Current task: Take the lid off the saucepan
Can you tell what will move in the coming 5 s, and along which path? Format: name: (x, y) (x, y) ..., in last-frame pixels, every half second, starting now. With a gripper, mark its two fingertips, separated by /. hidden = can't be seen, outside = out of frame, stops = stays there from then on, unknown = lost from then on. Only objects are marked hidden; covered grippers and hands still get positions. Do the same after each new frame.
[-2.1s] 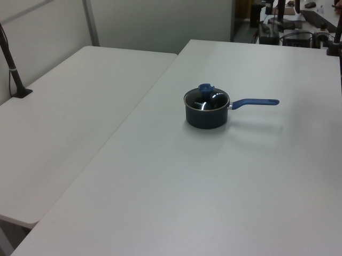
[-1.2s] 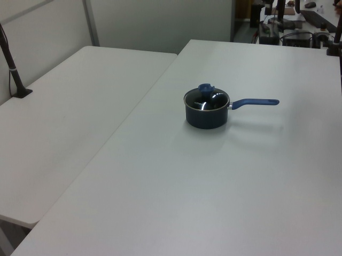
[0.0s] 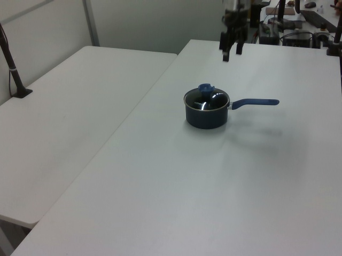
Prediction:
glass lid with blue knob: (207, 98) (207, 98) (207, 98) (206, 99) (206, 99) (206, 99) (205, 97) (206, 88) (212, 84) (220, 90) (227, 99)
gripper: (239, 55)/(227, 62) (223, 72)/(208, 78) (216, 81)/(201, 88) (213, 94)/(198, 102) (213, 92)/(198, 99) (212, 91)/(198, 98) (210, 92)/(200, 97) (210, 80)/(199, 85) (217, 76)/(208, 80) (224, 86)/(216, 91) (230, 92)/(222, 98)

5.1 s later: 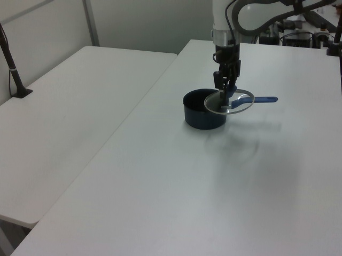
glass lid with blue knob: (229, 101) (243, 109) (246, 117) (247, 123) (247, 132) (250, 140) (250, 147) (248, 149) stops
gripper: (231, 93)/(224, 99) (243, 98)/(237, 105) (247, 108)/(242, 116) (248, 111)/(244, 119) (247, 128)/(244, 137) (252, 130)/(248, 139) (251, 138)/(247, 147) (250, 140)/(246, 151) (251, 127)/(244, 142) (260, 83)/(251, 95) (275, 28)/(268, 36)

